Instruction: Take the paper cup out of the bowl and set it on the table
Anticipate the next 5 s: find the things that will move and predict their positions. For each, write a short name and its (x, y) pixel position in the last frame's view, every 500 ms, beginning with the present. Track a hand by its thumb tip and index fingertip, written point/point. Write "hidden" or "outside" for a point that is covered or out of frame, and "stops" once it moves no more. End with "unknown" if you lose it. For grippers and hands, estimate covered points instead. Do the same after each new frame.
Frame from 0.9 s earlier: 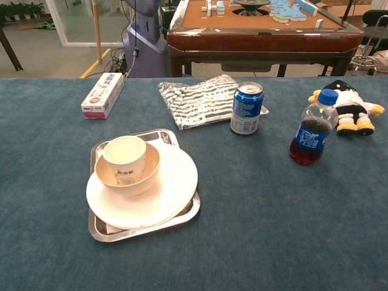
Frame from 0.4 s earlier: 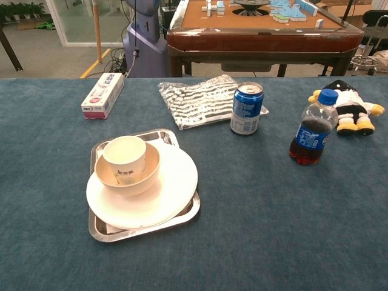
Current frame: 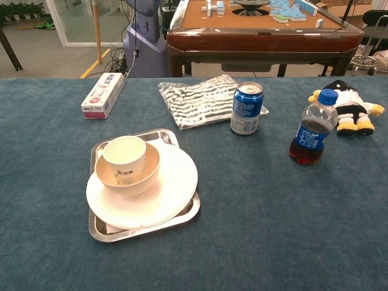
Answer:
white paper cup: (125, 161) (125, 161) (125, 161) (125, 161) (125, 161) (125, 161) (125, 161) (119, 162) (113, 162) (101, 145) (93, 124)
five-fingered robot hand: outside (0, 135)/(48, 92) (43, 158)/(91, 121) (69, 170)/(112, 139) (82, 176)/(116, 152) (89, 179)/(115, 161) (94, 181)/(114, 165) (99, 180)/(105, 170) (102, 176)/(98, 169) (92, 159)/(86, 151) (83, 137)/(77, 129)

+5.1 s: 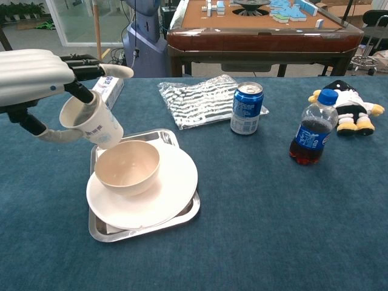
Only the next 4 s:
white paper cup: (91, 119) (93, 112) (84, 110) (68, 119) (58, 133) (67, 136) (67, 141) stops
five-fingered robot hand: (81, 133)/(76, 125) (86, 122)/(80, 115) (78, 118)/(72, 112) (61, 127)/(56, 121) (52, 142)/(47, 136) (54, 142)/(77, 127) (41, 124)/(79, 92) outside outside

